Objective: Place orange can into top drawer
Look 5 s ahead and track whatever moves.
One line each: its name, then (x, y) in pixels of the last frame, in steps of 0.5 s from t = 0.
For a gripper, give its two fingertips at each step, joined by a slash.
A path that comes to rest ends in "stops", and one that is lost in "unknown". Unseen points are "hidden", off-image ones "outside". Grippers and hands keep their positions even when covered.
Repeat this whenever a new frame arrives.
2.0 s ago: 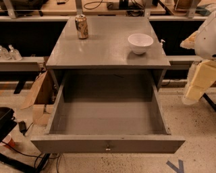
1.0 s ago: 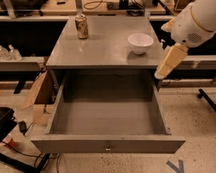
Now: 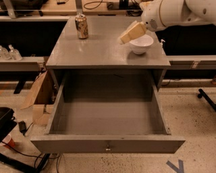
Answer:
orange can: (82, 27) (82, 27) (82, 27) (82, 27) (82, 27) (82, 27) (82, 27) (81, 27) (78, 28) (77, 28) (74, 24)
robot gripper: (119, 41)/(140, 5) (114, 37)/(135, 3) (102, 31)/(124, 1) (88, 30)/(110, 3) (75, 28)/(97, 5) (72, 31)/(91, 14) (70, 30)/(88, 16) (68, 25)/(79, 17) (69, 21)/(72, 18) (68, 22)/(71, 18) (66, 19)/(68, 15)

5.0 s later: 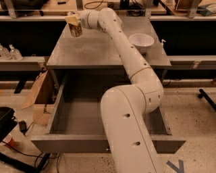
orange can: (74, 24) (80, 7) (93, 2) (109, 2) (114, 33) (114, 56) (110, 70) (100, 84) (94, 98) (93, 102) (93, 102)
robot gripper: (66, 19)/(68, 15) outside outside outside (103, 26)/(107, 18) (103, 49)/(107, 42) (100, 65)/(103, 58) (92, 81)/(94, 73) (87, 97)/(90, 86) (86, 101)/(90, 90) (86, 100)/(90, 90)

